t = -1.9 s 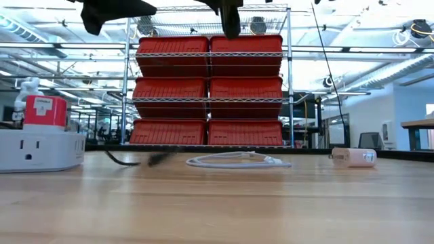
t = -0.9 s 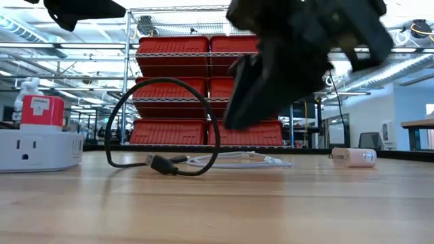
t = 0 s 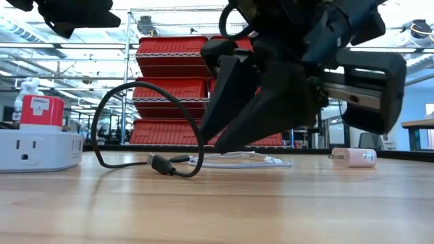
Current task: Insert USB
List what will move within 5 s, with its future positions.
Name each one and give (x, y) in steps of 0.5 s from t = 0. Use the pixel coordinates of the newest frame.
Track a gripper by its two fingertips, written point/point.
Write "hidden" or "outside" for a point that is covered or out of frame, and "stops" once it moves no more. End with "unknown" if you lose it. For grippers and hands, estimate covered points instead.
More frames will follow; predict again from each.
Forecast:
black USB cable: (149, 135) (149, 135) (146, 136) (145, 136) (141, 85) (141, 53) (142, 51) (141, 58) (146, 55) (150, 51) (151, 52)
robot's left gripper: (121, 21)/(114, 3) (122, 22)/(114, 5) (122, 23)/(114, 6) (124, 26)/(117, 9) (123, 23)/(114, 7) outside outside (143, 3)/outside outside outside outside
robot's right gripper: (218, 145)/(204, 136) (208, 126)/(192, 120) (205, 125)/(199, 123) (179, 168)/(160, 156) (137, 62)/(137, 62) outside outside (153, 16)/(153, 16) (159, 15)/(159, 19) (218, 14)/(219, 24) (213, 32)/(216, 49)

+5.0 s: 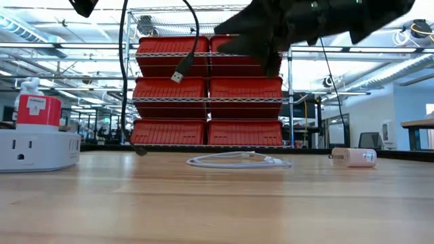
black USB cable: (151, 52) (155, 48) (142, 45) (152, 52) (153, 50) (152, 48) (133, 44) (94, 36) (57, 29) (35, 28) (40, 30)
robot's left gripper: outside outside outside outside (131, 30)/outside (149, 28)/(150, 11) outside outside (65, 6)/(64, 6) (42, 4)/(42, 4) (22, 15)/(21, 15)
robot's right gripper: (213, 32)/(216, 49) (181, 43)/(185, 56) (181, 49)/(182, 50) (181, 39)/(181, 39) (180, 25)/(180, 25) (180, 24)/(180, 24) (180, 37)/(180, 37) (151, 15)/(151, 15) (54, 16)/(54, 16) (29, 38)/(30, 38) (47, 59)/(47, 59)

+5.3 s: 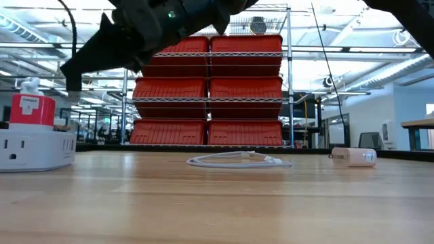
black USB cable: (47, 30) (41, 44) (39, 37) (37, 39) (39, 47) (42, 54) (41, 54) (41, 56) (43, 54) (50, 63) (58, 89)
white power strip: (33, 151) (31, 150) (36, 150) (40, 150) (43, 150) (45, 150) (45, 150) (45, 150) (43, 150) (36, 151) (32, 152)
red USB charger: (33, 113) (27, 113) (52, 116) (60, 116) (66, 117) (71, 117) (69, 117) (68, 117) (67, 117) (37, 112) (19, 109)
robot's right gripper: (66, 67)/(66, 67) (69, 66)/(69, 66) (58, 36)/(58, 36) (57, 54)/(57, 54) (71, 73)/(71, 73) (67, 74)/(67, 74) (68, 82)/(68, 82) (71, 85)/(71, 85) (76, 92)/(76, 92) (84, 121)/(84, 121) (93, 134)/(93, 134)

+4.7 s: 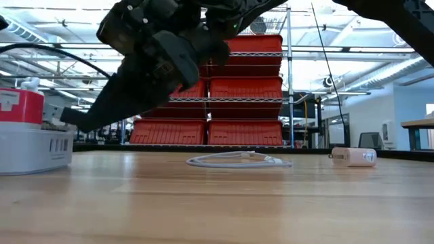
black USB cable: (54, 73) (60, 99) (80, 105) (90, 109) (96, 107) (115, 101) (125, 49) (139, 44) (148, 40) (155, 38) (175, 68)
white power strip: (32, 152) (32, 152) (40, 151) (46, 151) (48, 151) (45, 151) (43, 151) stops
red USB charger: (19, 109) (19, 109) (50, 112) (71, 114) (71, 114) (61, 113) (55, 113) (51, 113) (48, 113) (46, 113) (44, 113)
robot's left gripper: outside outside outside (20, 127)/(19, 127) (55, 127)/(54, 127) (78, 115)/(76, 115) (126, 24)/(125, 23) outside (143, 3)/(143, 3) (144, 5)/(144, 3) outside
robot's right gripper: (88, 128)/(88, 128) (102, 141)/(102, 141) (160, 132)/(158, 134) (222, 103)/(212, 112) (228, 122)/(224, 129) (203, 122)/(203, 123) (223, 93)/(220, 100) (225, 34)/(223, 52) (206, 16)/(205, 29) (207, 8)/(207, 8) (217, 30)/(217, 31)

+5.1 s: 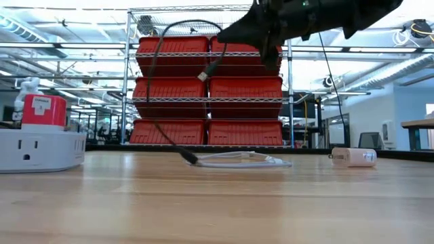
black USB cable: (180, 76) (188, 68) (184, 73) (177, 72) (164, 61) (160, 56) (161, 59) (151, 62) (149, 66) (159, 69) (167, 72)
robot's left gripper: outside (176, 8)/outside (165, 24)/(165, 23) (147, 23)/(147, 22) (148, 7)/(147, 6) outside (143, 12)/outside (148, 21)/(141, 8) (163, 13)/(160, 3) (172, 29)/(167, 12) (186, 28)/(180, 9)
robot's right gripper: (217, 37)/(217, 37) (217, 28)/(217, 28) (217, 30)/(217, 30) (216, 42)/(216, 42) (211, 30)/(211, 30) (174, 4)/(174, 4) (177, 20)/(177, 20) (176, 17)/(176, 17) (174, 7)/(174, 7) outside outside

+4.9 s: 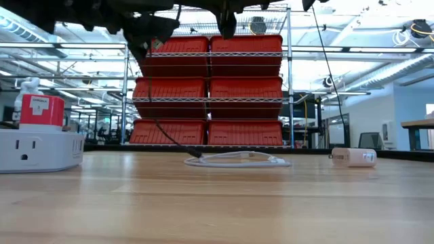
black USB cable: (166, 71) (170, 76) (174, 80) (162, 48) (157, 28) (151, 27) (149, 26) (149, 28) (143, 28) (137, 38) (134, 42)
robot's left gripper: (180, 26)/(174, 8) (192, 30)/(187, 16) (186, 34)/(186, 32) (184, 1)/outside outside outside outside outside outside outside outside
robot's right gripper: outside outside (174, 6)/(174, 6) outside outside outside outside outside outside outside outside

